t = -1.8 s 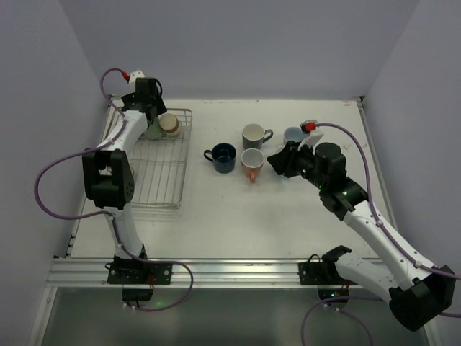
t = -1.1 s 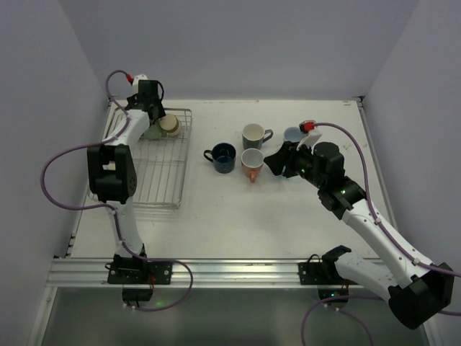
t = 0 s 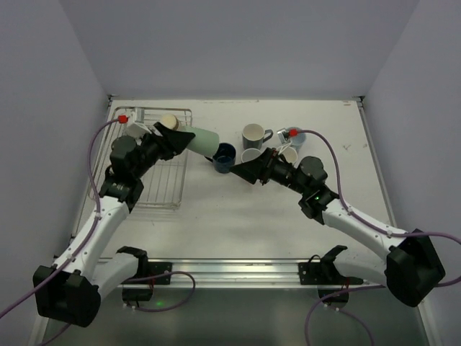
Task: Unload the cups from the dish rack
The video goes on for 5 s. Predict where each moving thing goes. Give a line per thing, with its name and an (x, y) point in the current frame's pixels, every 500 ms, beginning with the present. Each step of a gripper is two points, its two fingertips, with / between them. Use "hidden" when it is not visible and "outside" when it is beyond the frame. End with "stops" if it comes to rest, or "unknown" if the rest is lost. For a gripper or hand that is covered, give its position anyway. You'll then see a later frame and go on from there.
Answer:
light green cup: (201, 141) (225, 160) (224, 164) hidden (225, 187) stops
cream cup with brown band: hidden (121, 170) hidden hidden hidden hidden (121, 170) (124, 168) (147, 160) (192, 166) (208, 174)
robot's left gripper: (184, 138)/(193, 134) (213, 159)/(217, 157) (169, 153)/(191, 150) (126, 168)/(153, 160) (127, 169)/(154, 161) (126, 170)/(151, 159) (109, 171)/(131, 157) (110, 167)/(125, 157) (123, 159)/(138, 149) (189, 166)/(195, 165) (198, 173)/(201, 175)
robot's right gripper: (231, 168)/(238, 166) (230, 165)/(231, 165) (222, 163)/(222, 163) (221, 195)/(222, 195) (211, 195)/(225, 185) (217, 194)/(234, 180) (219, 199)/(234, 185) (218, 199)/(234, 185) (217, 193)/(233, 181) (217, 180)/(229, 174) (212, 177)/(217, 175)

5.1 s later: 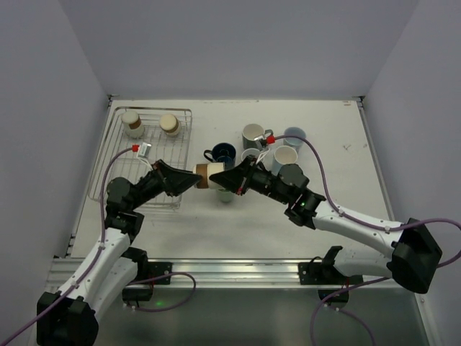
cream cup with brown band: (210, 175) (244, 181) (264, 200) stops
cream cup with brown band: (170, 125) (170, 125) (170, 125) (170, 125) (170, 125) (170, 125) (170, 119) (180, 124) (201, 157) (213, 170) (239, 179)
robot's left gripper: (199, 174)/(202, 176) (160, 152)/(182, 151) (146, 164)/(171, 161) (147, 142)/(172, 136) (154, 127)/(177, 121) (158, 121)/(179, 117) (160, 119)/(176, 116) (163, 122)/(178, 117) (191, 159)/(197, 160) (200, 167)/(204, 169) (172, 153)/(191, 156)
robot's right gripper: (212, 177)/(212, 177) (249, 181)/(249, 181) (259, 202)/(259, 202) (247, 201)/(259, 196) (243, 199)/(261, 190) (241, 200)/(258, 191) (239, 198)/(256, 188) (221, 187)/(237, 176) (219, 176)/(229, 167) (215, 170)/(215, 170) (243, 180)/(244, 180)

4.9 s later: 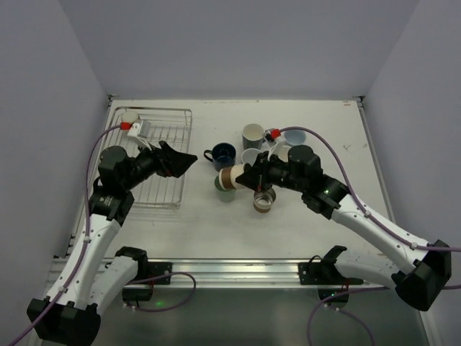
cream cup with brown band: (233, 177) (269, 188) (267, 195) stops
cream cup with brown band: (133, 124) (133, 124) (133, 124) (133, 124) hidden (133, 124) (133, 124) (133, 124) (136, 112) (171, 126) (215, 152)
robot's left gripper: (179, 153)/(196, 156) (154, 170)/(178, 170) (153, 169)/(177, 170) (149, 169)/(174, 169) (141, 142)/(166, 135) (125, 127)/(147, 117) (120, 124)/(140, 116) (126, 123)/(140, 118) (125, 112)/(139, 104) (185, 136)/(193, 132) (214, 162)/(215, 163)
robot's right gripper: (237, 178)/(237, 178) (266, 188)/(267, 188) (262, 192)/(263, 192) (253, 195)/(265, 189) (246, 191)/(265, 182) (242, 197)/(257, 187) (240, 198)/(255, 187) (236, 201)/(251, 191) (230, 198)/(244, 188) (222, 182)/(233, 174) (221, 170)/(230, 165)

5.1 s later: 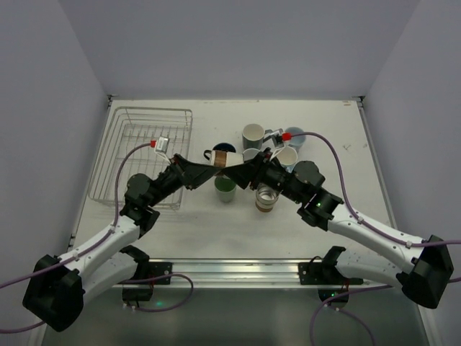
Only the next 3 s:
cream cup with brown band: (227, 160) (245, 165) hidden (269, 185) stops
robot's left gripper: (219, 167)/(220, 167) (201, 152)/(214, 156) (175, 169)/(198, 174) (169, 170)/(193, 176) (168, 169)/(192, 176) (166, 169)/(190, 175) (154, 163)/(180, 168)
robot's right gripper: (223, 169)/(228, 166) (246, 174)/(246, 174) (262, 180)/(263, 180) (262, 186)/(263, 186) (261, 191)/(262, 190) (247, 179)/(268, 169) (306, 170)/(327, 163)

